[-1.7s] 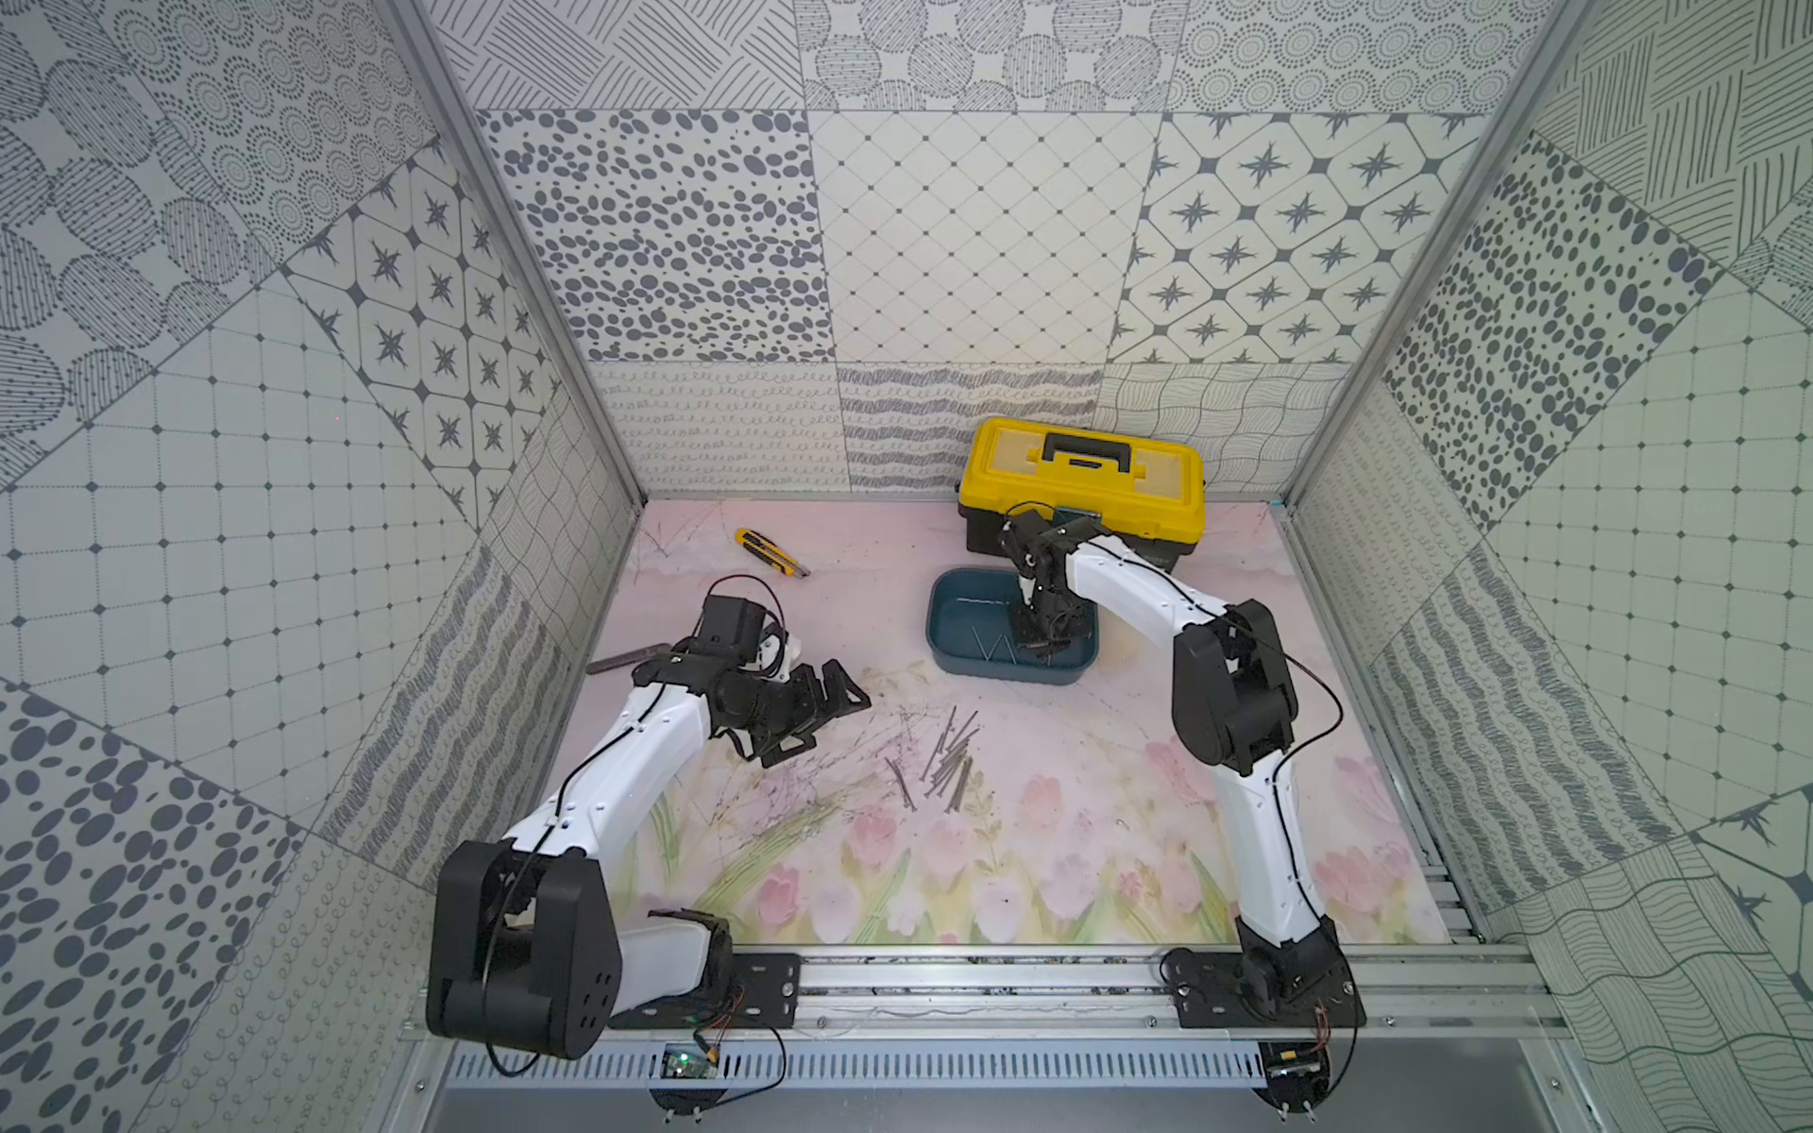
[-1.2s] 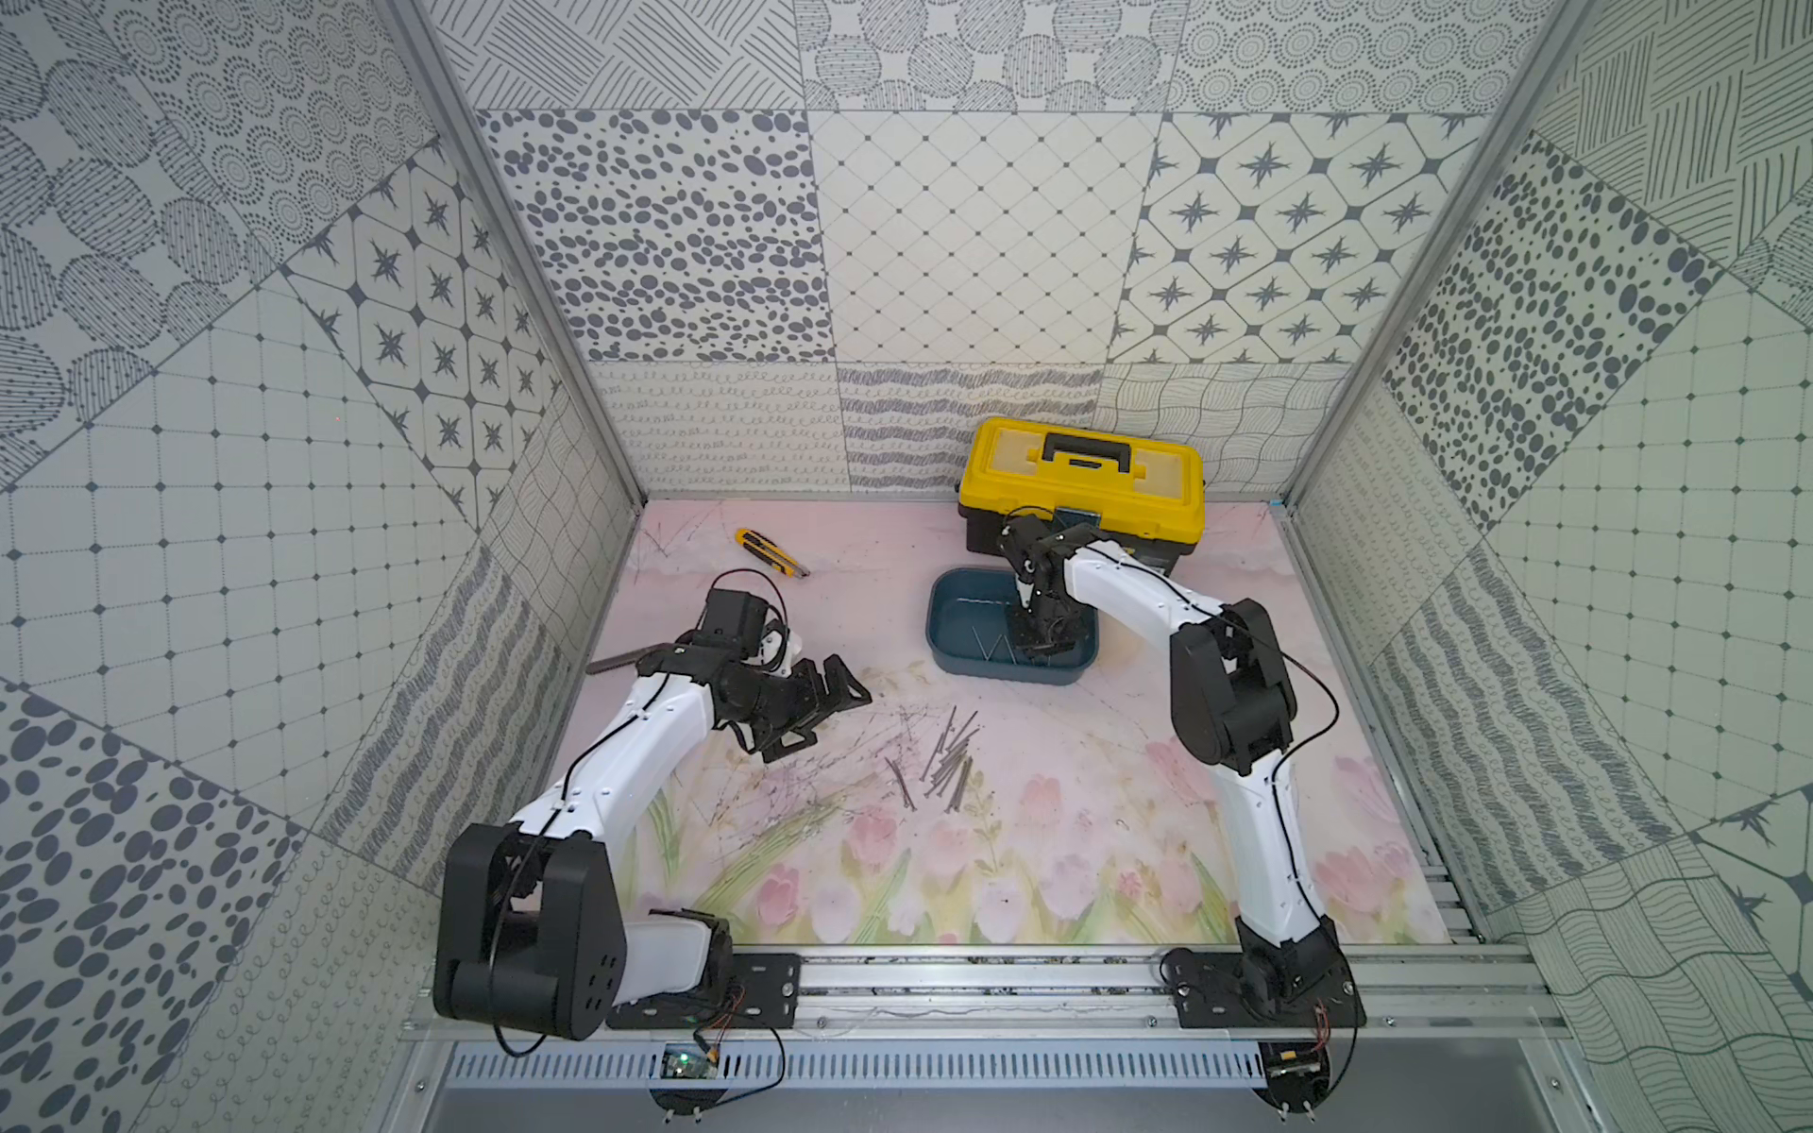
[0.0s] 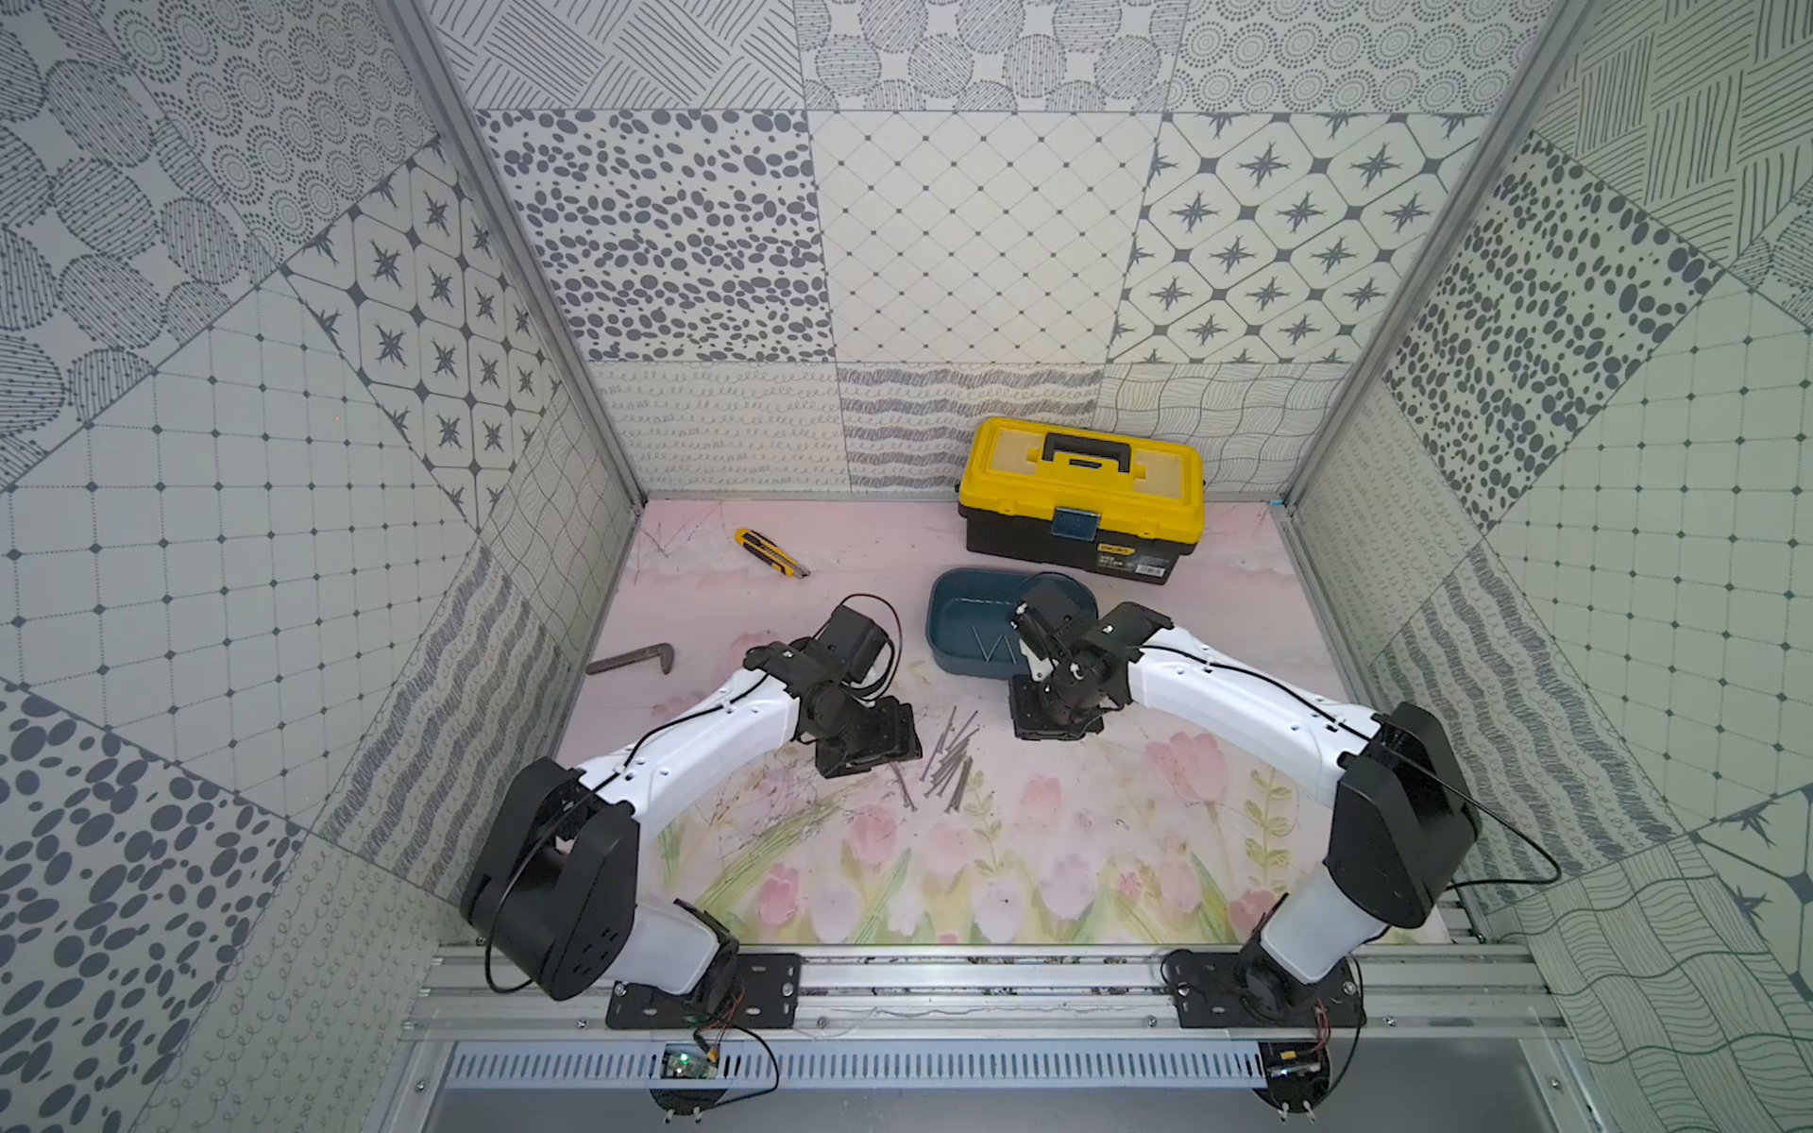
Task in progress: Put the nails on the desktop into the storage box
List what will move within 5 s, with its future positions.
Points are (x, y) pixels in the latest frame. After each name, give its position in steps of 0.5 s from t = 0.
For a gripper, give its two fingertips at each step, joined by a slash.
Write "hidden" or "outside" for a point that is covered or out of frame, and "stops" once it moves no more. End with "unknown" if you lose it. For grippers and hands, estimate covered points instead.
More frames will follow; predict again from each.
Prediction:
thin steel nail: (938, 745) hidden hidden hidden hidden hidden hidden (929, 762) (914, 746) (916, 699) (934, 658)
left gripper: (873, 768)/(921, 753) (891, 768)/(930, 762) (909, 768)/(939, 771) (912, 767)/(940, 771) (912, 766)/(938, 769) (919, 768)/(936, 771) (924, 776)/(935, 777) (924, 782)/(935, 783) (909, 762)/(921, 761) (911, 699)/(921, 695) (931, 654)/(937, 648)
right gripper: (1017, 731)/(1054, 736) (1027, 718)/(1056, 731) (1038, 705)/(1059, 726) (1039, 703)/(1060, 726) (1038, 705)/(1060, 727) (1039, 704)/(1061, 726) (1038, 697)/(1061, 720) (1035, 691)/(1060, 714) (1027, 660)/(1057, 688) (1002, 632)/(1046, 665) (970, 623)/(1015, 657)

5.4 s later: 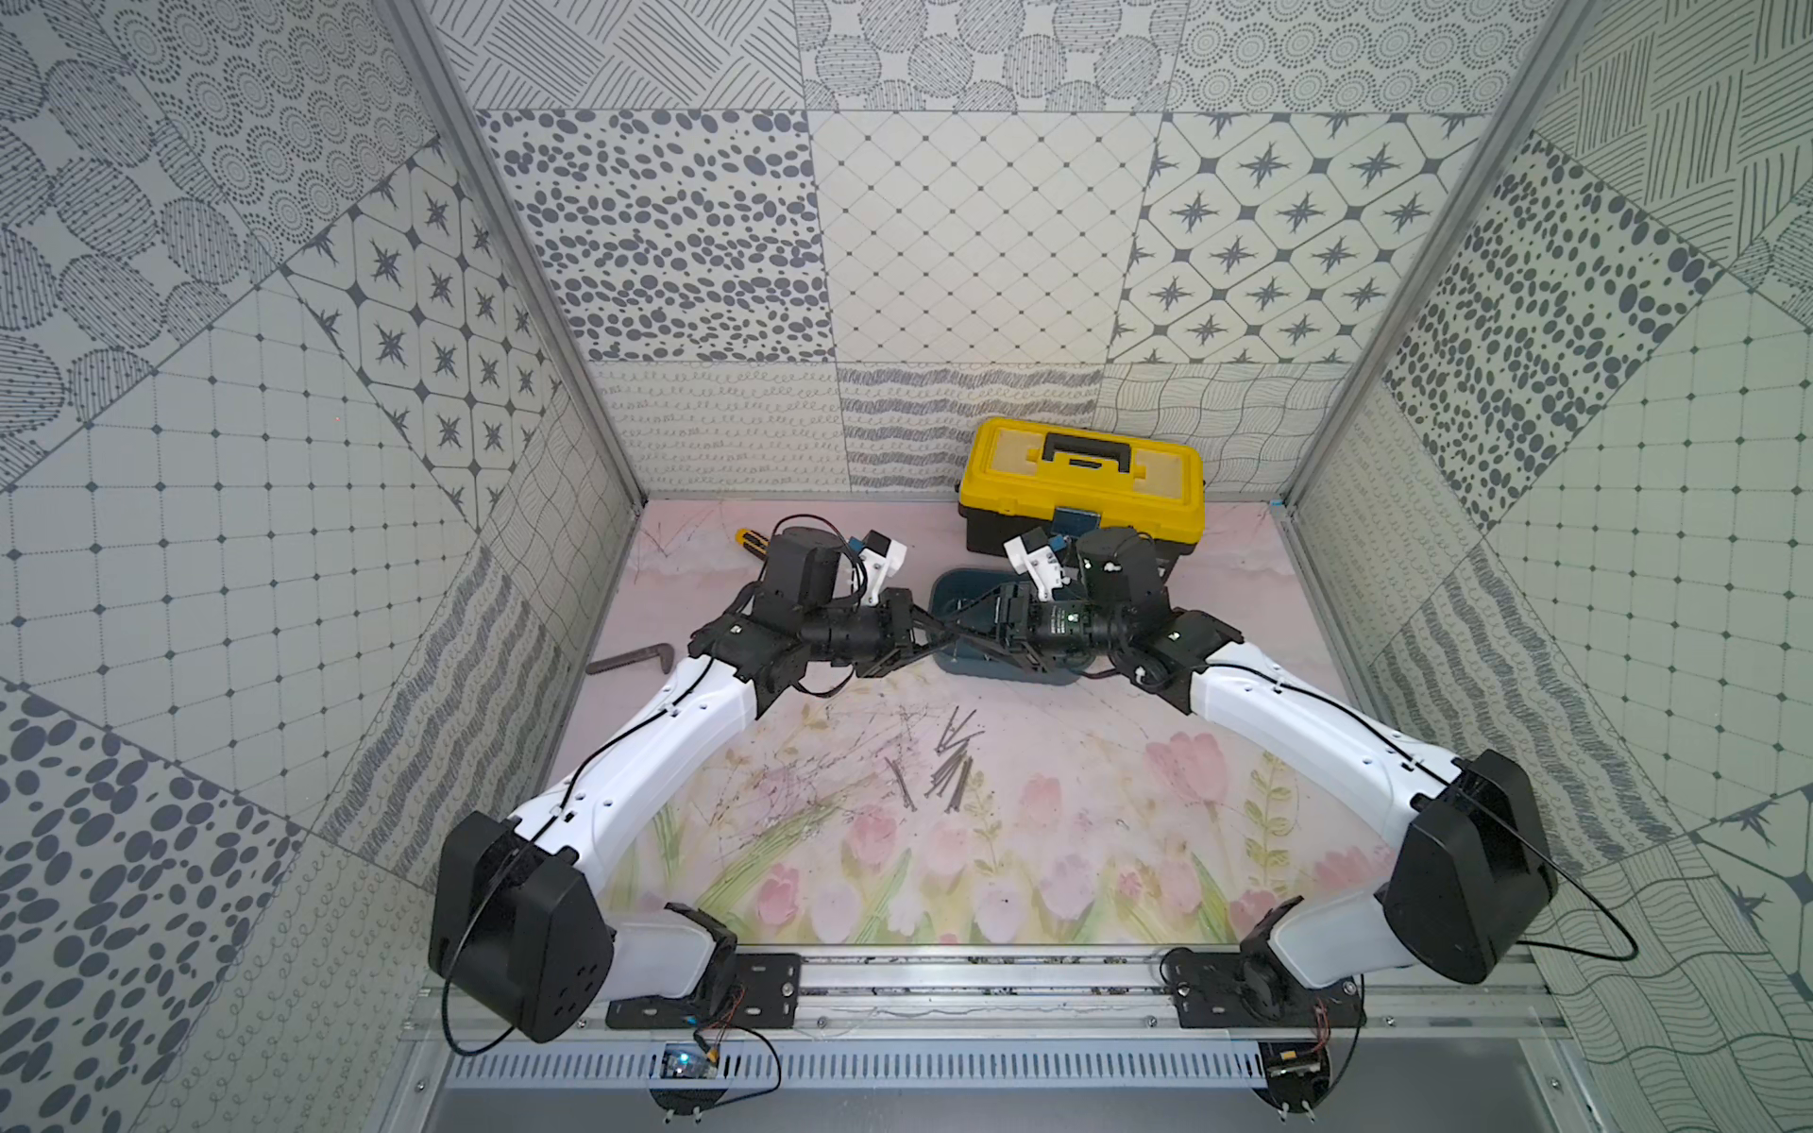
thin steel nail: (949, 637) (952, 634) (953, 633) (981, 613) (1031, 599) (1048, 620) (1046, 634) (1044, 644) stops
left gripper: (949, 634)/(952, 629) (952, 632)/(955, 629) (950, 634)/(953, 629) (930, 639)/(942, 619) (899, 651)/(925, 623) (880, 679)/(913, 659) (872, 697)/(909, 679) (863, 720)/(903, 702) (854, 749)/(895, 727) (844, 779)/(887, 753) (884, 753)/(921, 742)
right gripper: (949, 615)/(986, 649) (949, 608)/(982, 639) (950, 607)/(965, 621) (980, 591)/(986, 597) (1027, 573)/(1036, 577) (1042, 595)/(1052, 598) (1040, 618)/(1053, 621) (1037, 631)/(1053, 635) (1030, 628)/(1052, 636) (1023, 626)/(1051, 637) (1028, 697)/(1054, 717)

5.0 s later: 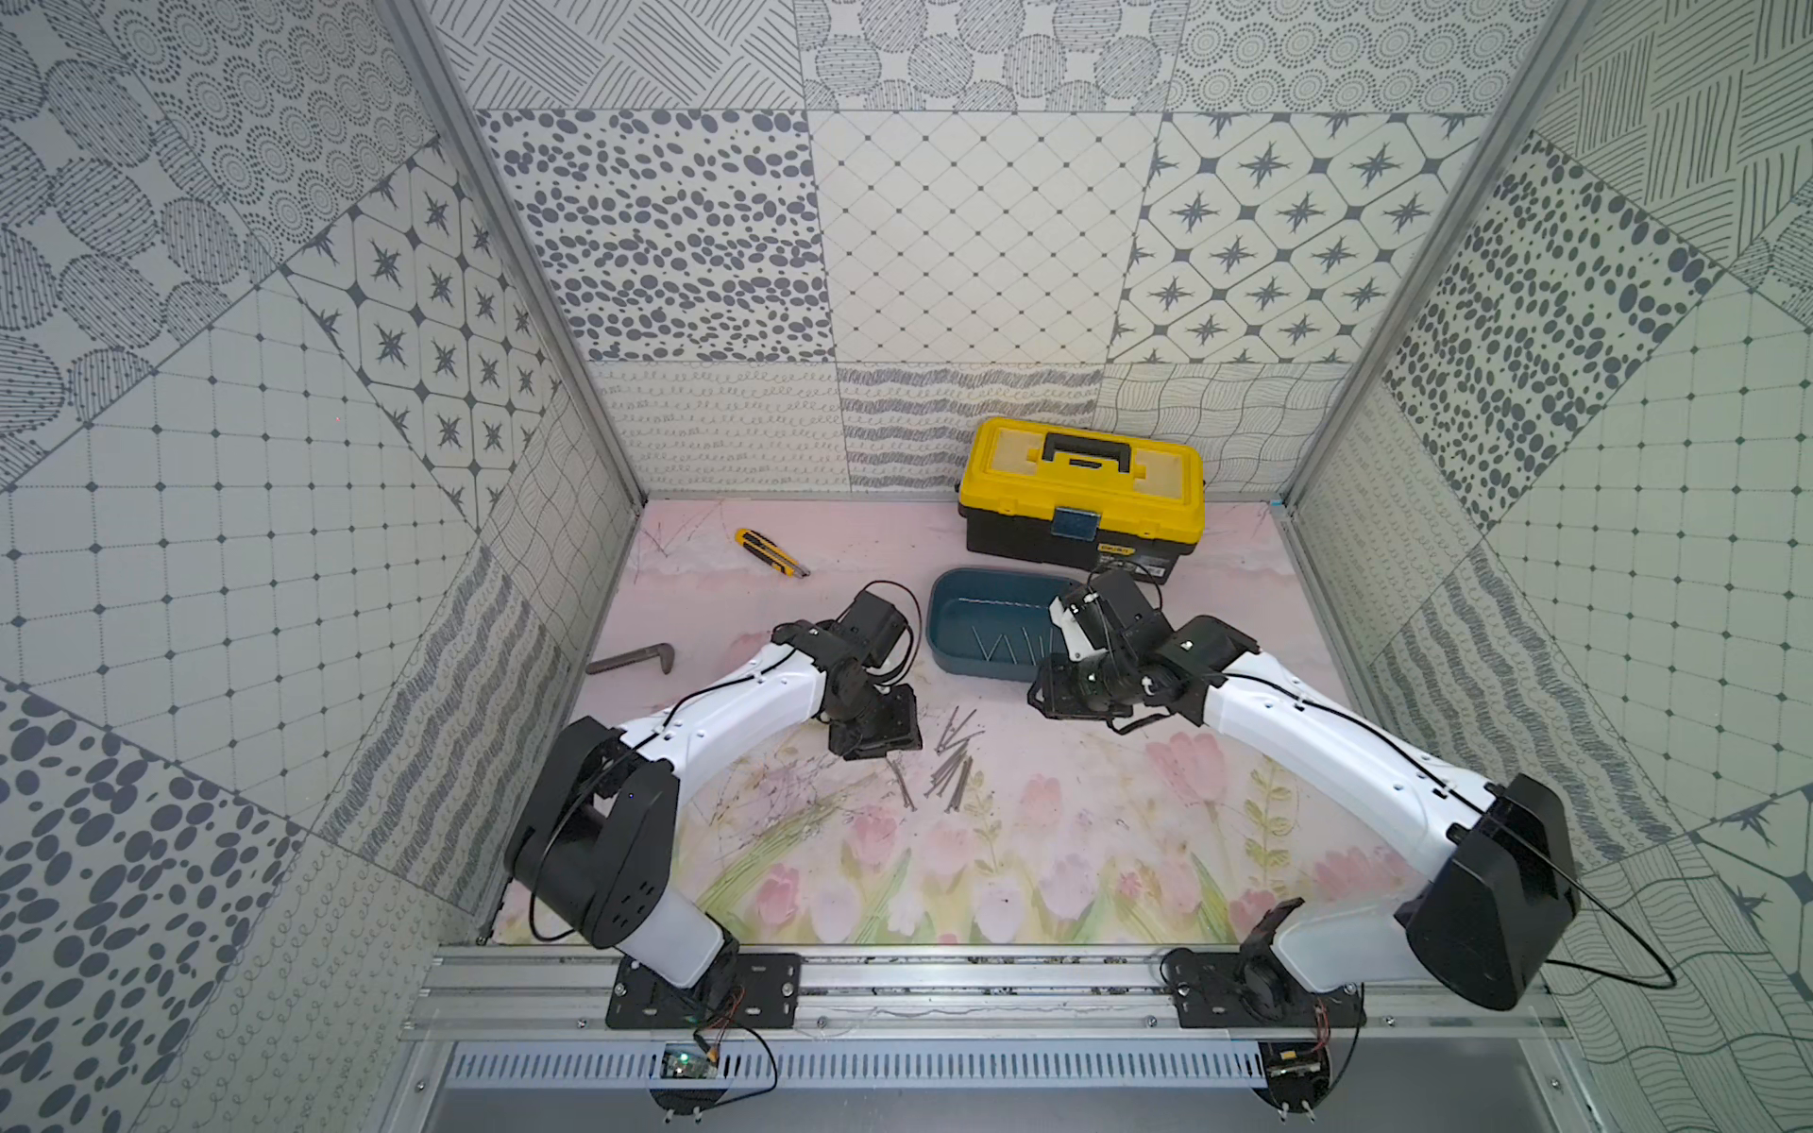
thin steel nail: (949, 731) (949, 731) (949, 731) (949, 731) (949, 731) (949, 731) (949, 731) (947, 730) (941, 723) (942, 697) (943, 671)
left gripper: (884, 753)/(921, 742) (912, 722)/(946, 722) (932, 717)/(960, 719) (934, 723)/(959, 727) (936, 730)/(958, 735) (938, 736)/(957, 742) (941, 737)/(955, 742) (942, 739)/(953, 742) (935, 730)/(946, 732) (938, 699)/(948, 698) (941, 668)/(949, 663)
right gripper: (1028, 697)/(1054, 717) (1057, 680)/(1082, 705) (1068, 671)/(1096, 697) (1069, 670)/(1097, 696) (1070, 669)/(1098, 695) (1071, 668)/(1099, 694) (1070, 665)/(1098, 691) (1064, 662)/(1093, 688) (1052, 657)/(1085, 686) (1016, 641)/(1055, 673) (980, 626)/(1025, 660)

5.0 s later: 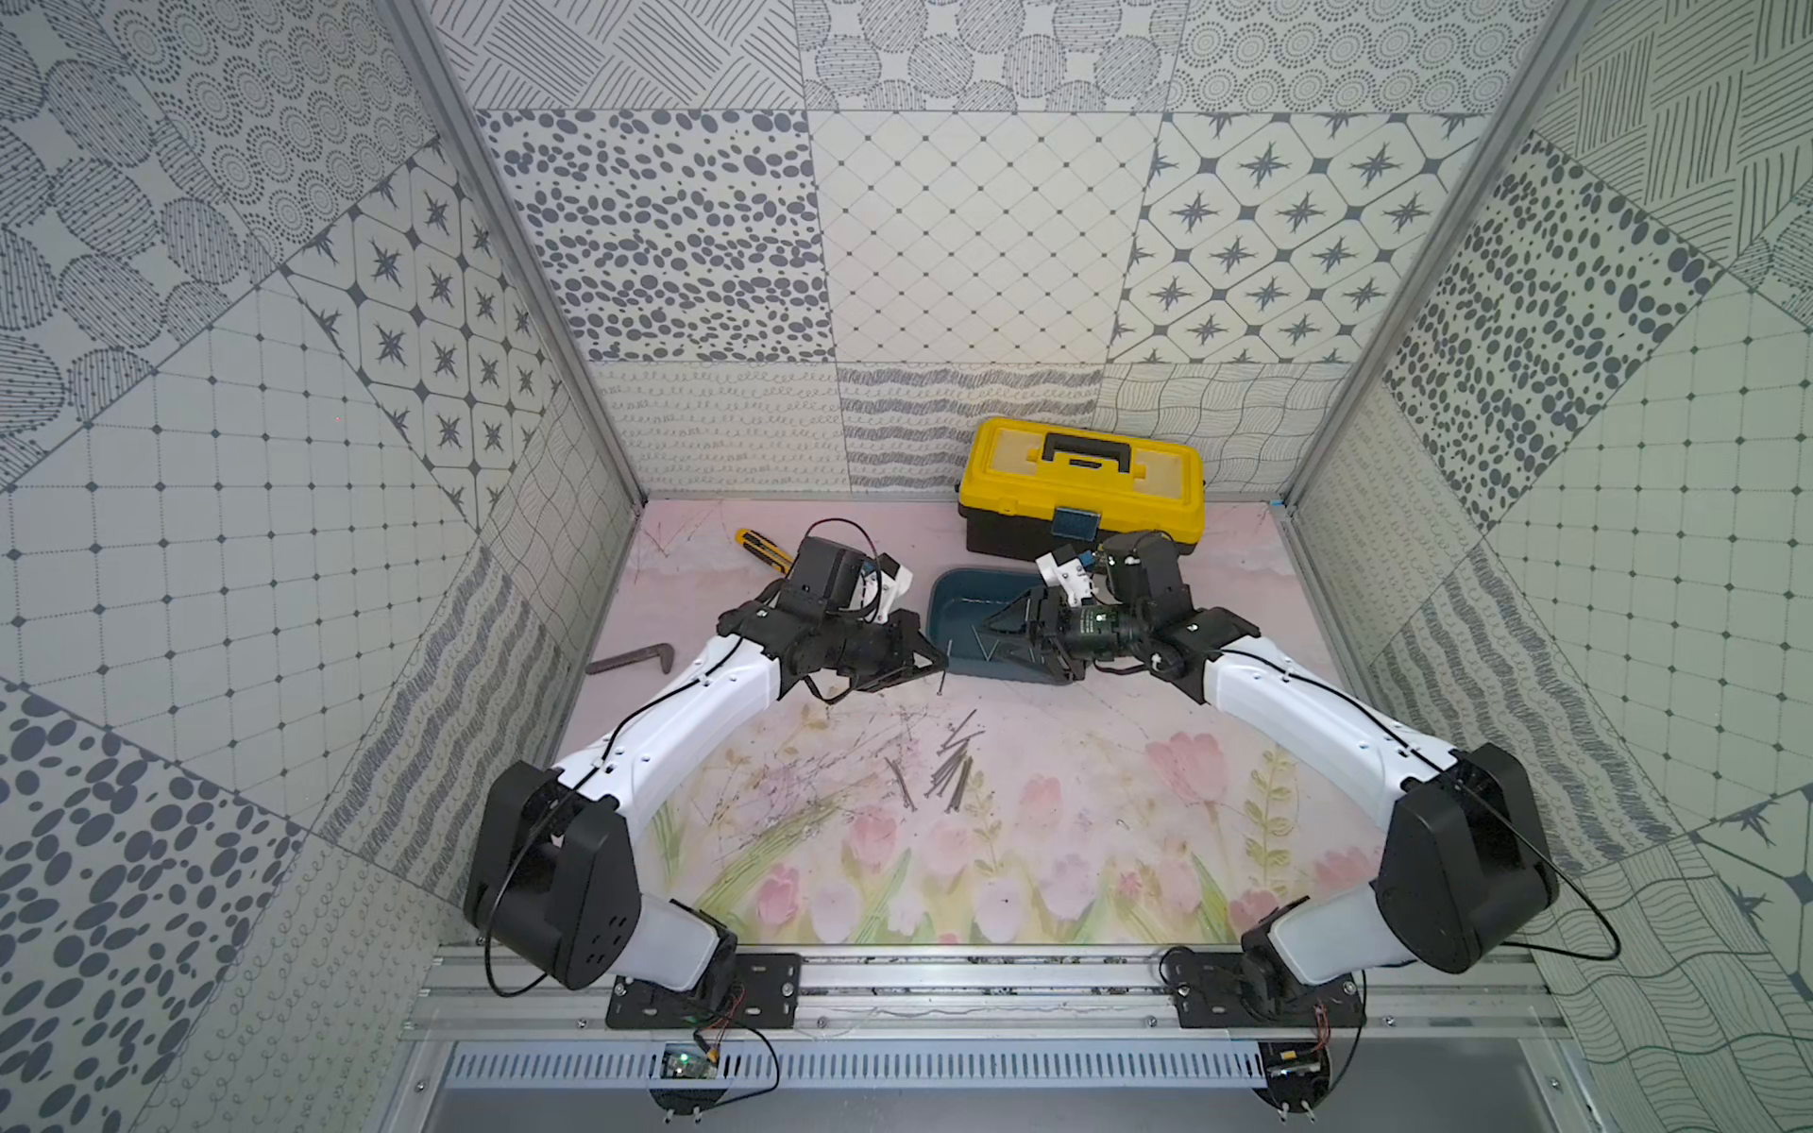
thin steel nail: (943, 671) (955, 651) (960, 646) (960, 646) (955, 643) (972, 634) (1011, 615) (1045, 600) (1048, 626) stops
left gripper: (941, 668)/(949, 663) (955, 649)/(957, 643) (960, 643)/(963, 637) (960, 643)/(963, 637) (952, 640)/(955, 634) (939, 640)/(955, 620) (919, 648)/(951, 616) (895, 688)/(926, 663) (884, 714)/(915, 691) (881, 717)/(915, 700) (876, 724)/(915, 711)
right gripper: (980, 626)/(1025, 660) (963, 620)/(1003, 654) (957, 615)/(994, 649) (960, 612)/(980, 629) (957, 615)/(963, 620) (977, 600)/(983, 606) (1013, 580)/(1020, 585) (1040, 572)/(1048, 575) (1042, 592)/(1051, 595) (1040, 612)/(1051, 615) (1035, 614)/(1058, 617)

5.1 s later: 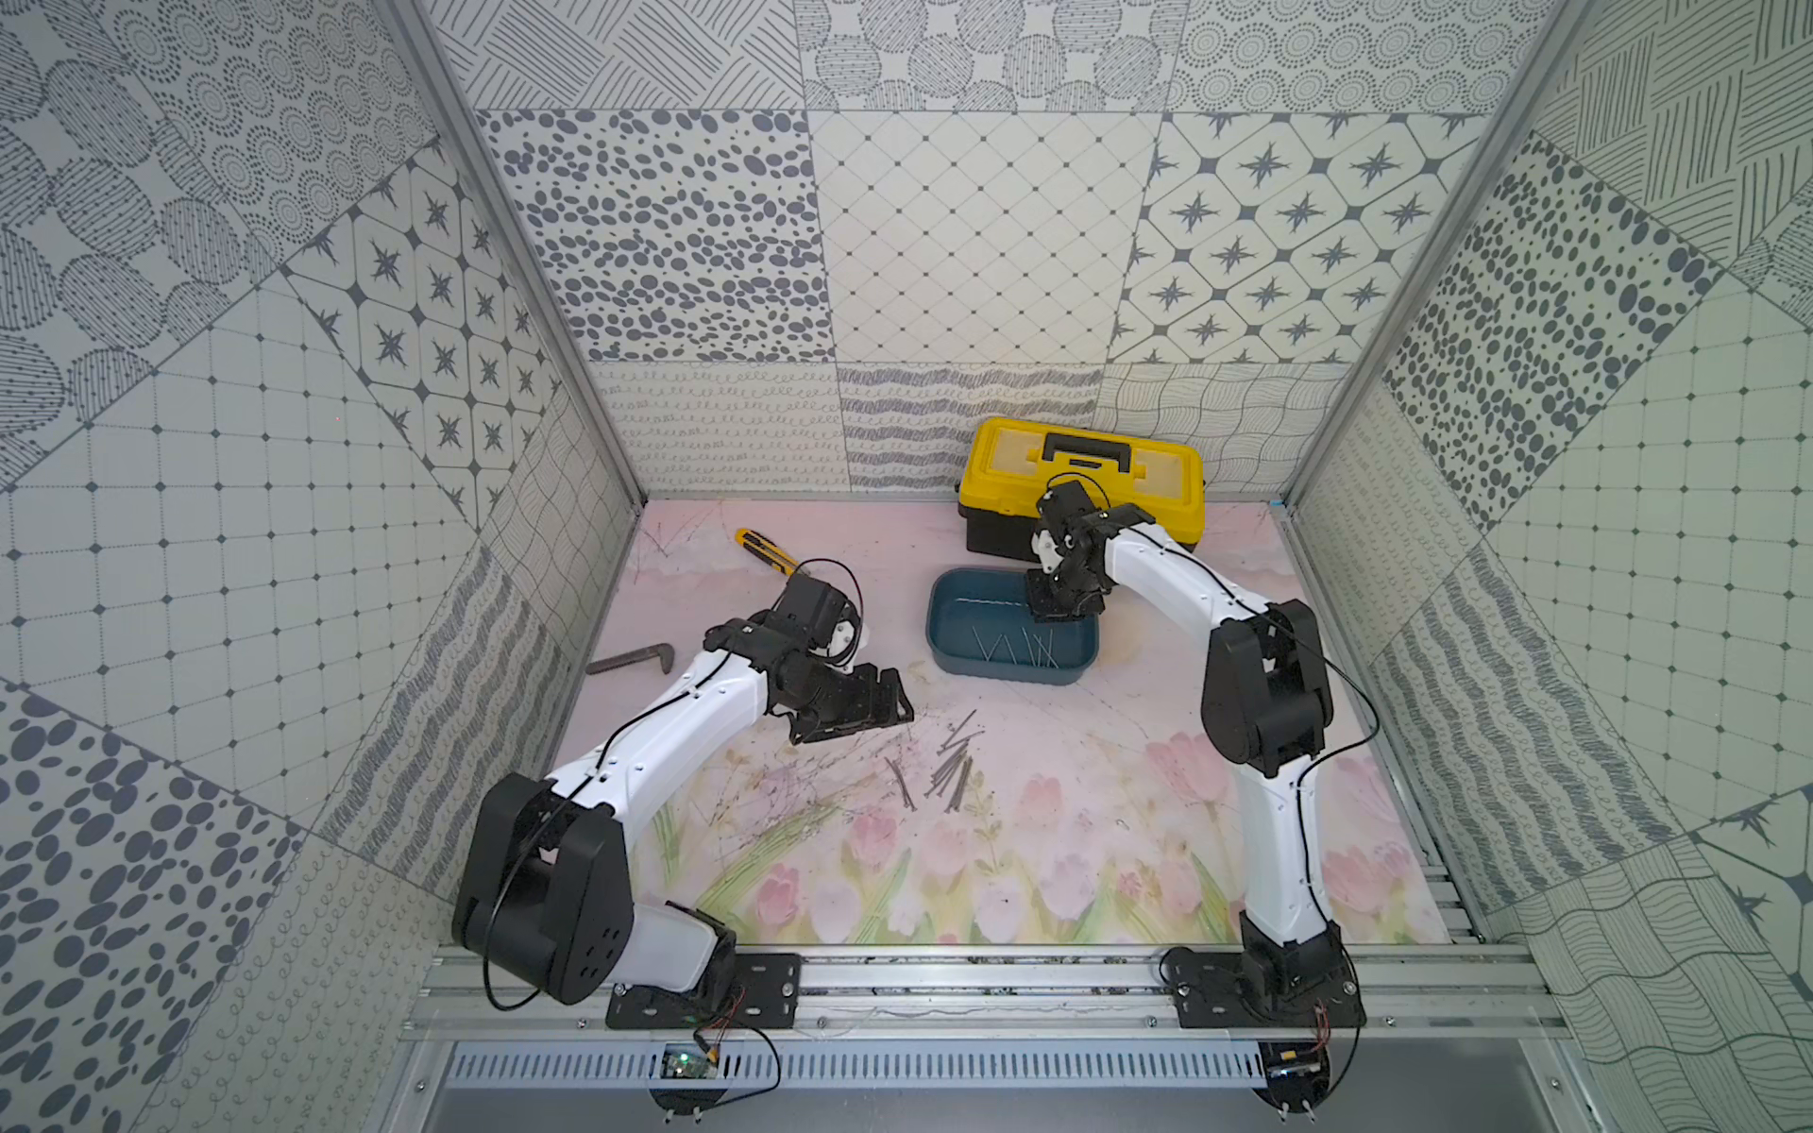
thin steel nail: (957, 731) (957, 731) (957, 731) (957, 731) (957, 731) (957, 731) (952, 730) (926, 720) (919, 678) (938, 631) (943, 615)
left gripper: (875, 725)/(915, 714) (906, 731)/(938, 725) (920, 734)/(947, 733) (933, 737)/(957, 740) (943, 741)/(964, 746) (950, 745)/(965, 749) (949, 745)/(960, 748) (923, 724)/(934, 725) (916, 675)/(924, 669) (936, 629)/(941, 623) (942, 618)/(944, 611)
right gripper: (1034, 615)/(1060, 617) (1042, 603)/(1074, 609) (1063, 609)/(1090, 623) (1084, 614)/(1106, 637) (1096, 617)/(1116, 646) (1094, 617)/(1116, 648) (1092, 616)/(1114, 648) (1073, 611)/(1098, 645) (1013, 606)/(1049, 640) (956, 589)/(991, 623) (940, 587)/(960, 606)

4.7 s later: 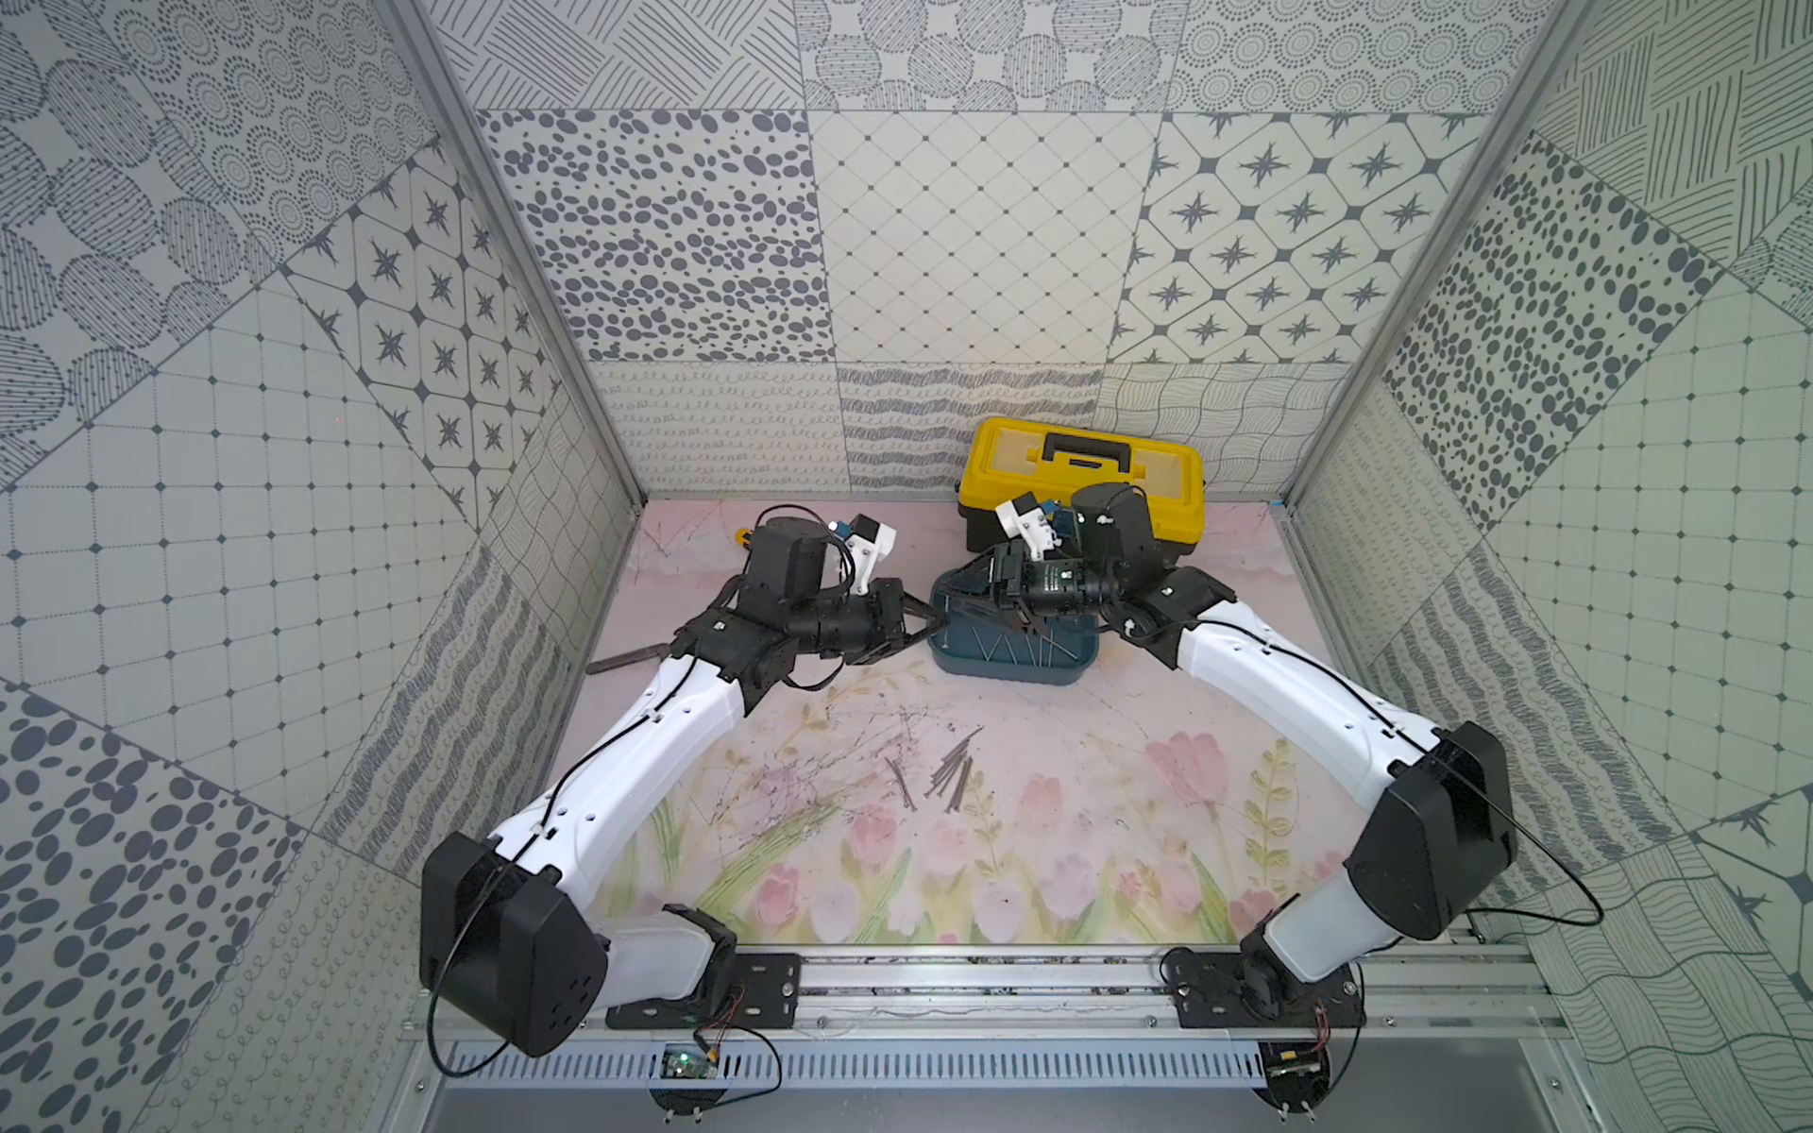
thin steel nail: (943, 623) (943, 609) (941, 598) (1003, 592) (1040, 608) (1053, 630) (1057, 640) stops
left gripper: (943, 623)/(946, 617) (941, 615)/(943, 606) (912, 620)/(938, 581) (896, 653)/(926, 625) (892, 687)/(923, 666) (896, 710)/(927, 691) (899, 716)/(930, 698) (901, 719)/(932, 702) (896, 724)/(930, 707) (902, 736)/(936, 719) (935, 755)/(965, 745)
right gripper: (943, 583)/(977, 617) (938, 589)/(949, 598) (935, 578)/(941, 583) (1000, 572)/(1007, 577) (1034, 586)/(1044, 591) (1044, 610)/(1056, 612) (1048, 627)/(1060, 628) (1047, 639)/(1068, 639) (1045, 642)/(1073, 642) (1057, 607)/(1085, 616) (1075, 616)/(1101, 638)

